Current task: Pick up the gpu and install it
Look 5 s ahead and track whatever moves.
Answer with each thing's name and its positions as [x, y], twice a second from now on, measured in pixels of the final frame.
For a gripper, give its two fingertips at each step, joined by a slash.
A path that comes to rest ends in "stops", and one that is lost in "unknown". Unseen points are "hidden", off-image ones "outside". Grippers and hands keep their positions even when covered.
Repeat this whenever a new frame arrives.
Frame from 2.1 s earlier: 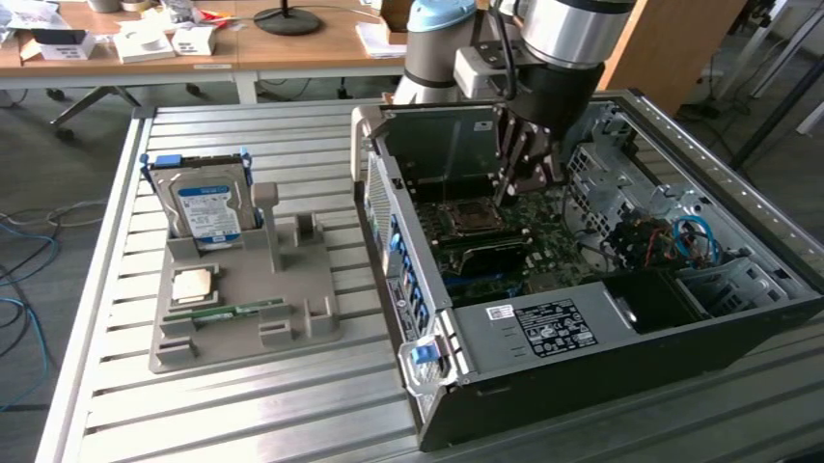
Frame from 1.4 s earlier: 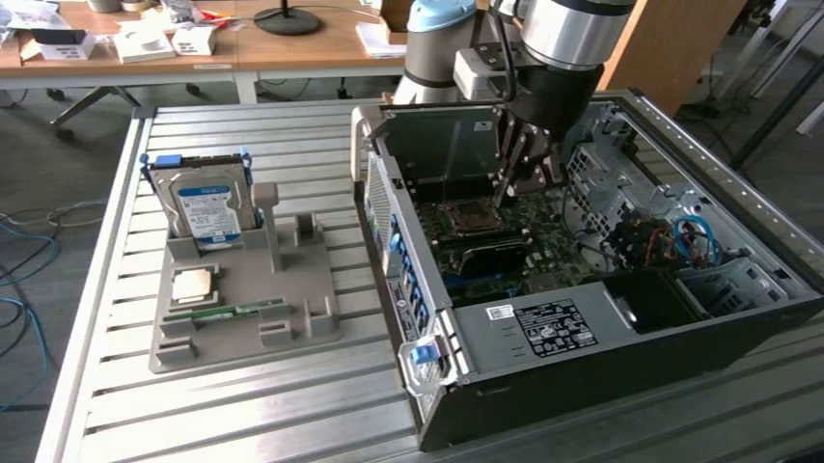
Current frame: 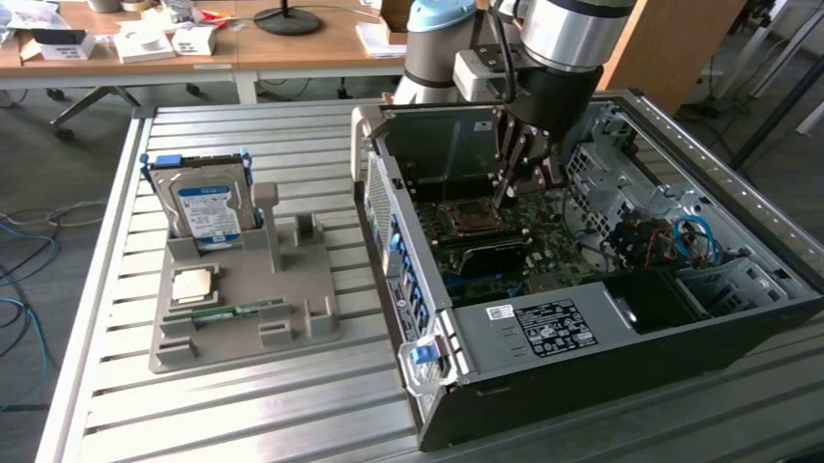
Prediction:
gripper: [477, 226]/[477, 227] [477, 227]/[477, 227] [475, 230]/[475, 230] [475, 230]/[475, 230] [474, 233]/[474, 234] [473, 236]/[473, 236] [472, 238]/[472, 238] [470, 242]/[470, 242] [468, 242]/[469, 242] [463, 240]/[463, 241] [461, 244]/[461, 244]

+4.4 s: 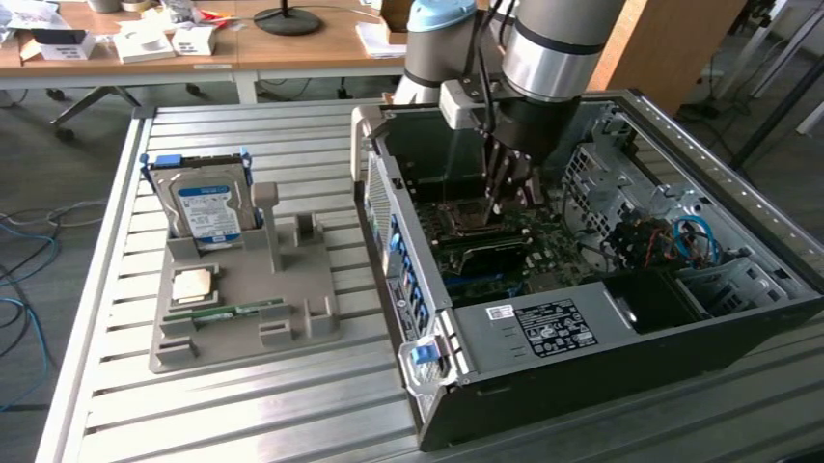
gripper: [464, 240]/[464, 241] [461, 243]/[461, 243] [459, 246]/[459, 247] [459, 247]/[459, 247] [457, 250]/[458, 250] [456, 253]/[456, 253] [455, 254]/[455, 254] [452, 254]/[452, 254] stops

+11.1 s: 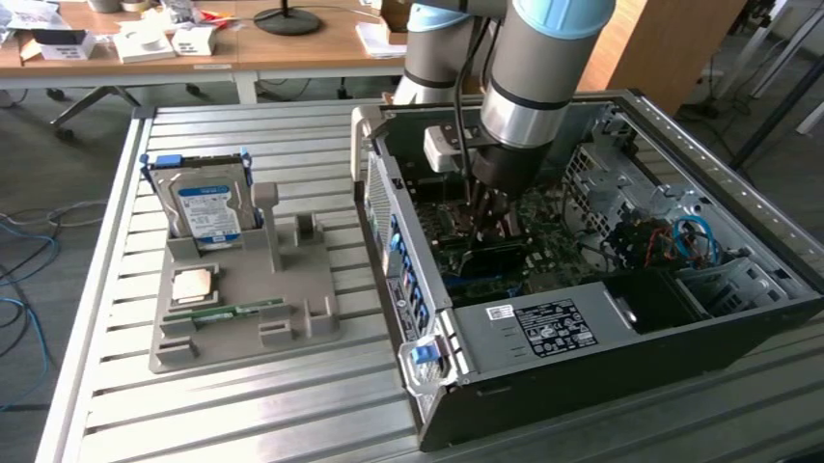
gripper: [447, 263]/[447, 263] [447, 263]/[447, 263] [447, 263]/[447, 263] [447, 263]/[447, 264] [447, 263]/[447, 264] [447, 264]/[447, 264] [447, 264]/[447, 264] [448, 261]/[448, 261] [450, 255]/[450, 255] [453, 248]/[453, 249] [455, 241]/[456, 242]

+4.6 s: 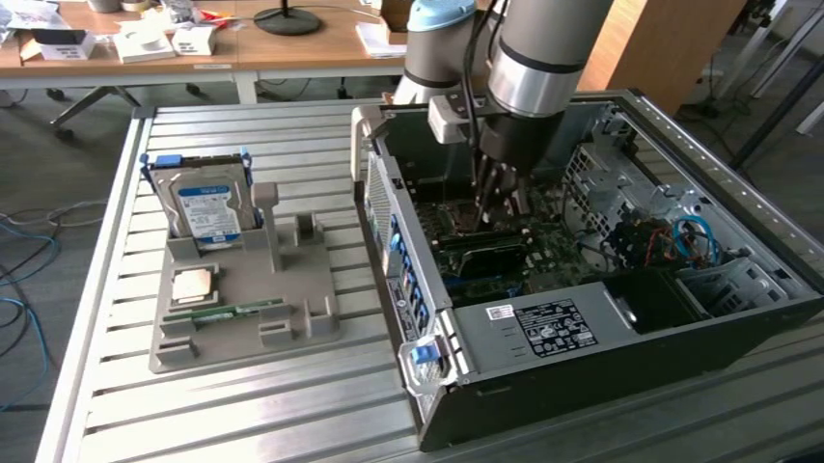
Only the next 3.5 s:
gripper: [453, 247]/[453, 247] [456, 240]/[456, 240] [458, 234]/[458, 235] [459, 231]/[460, 231] stops

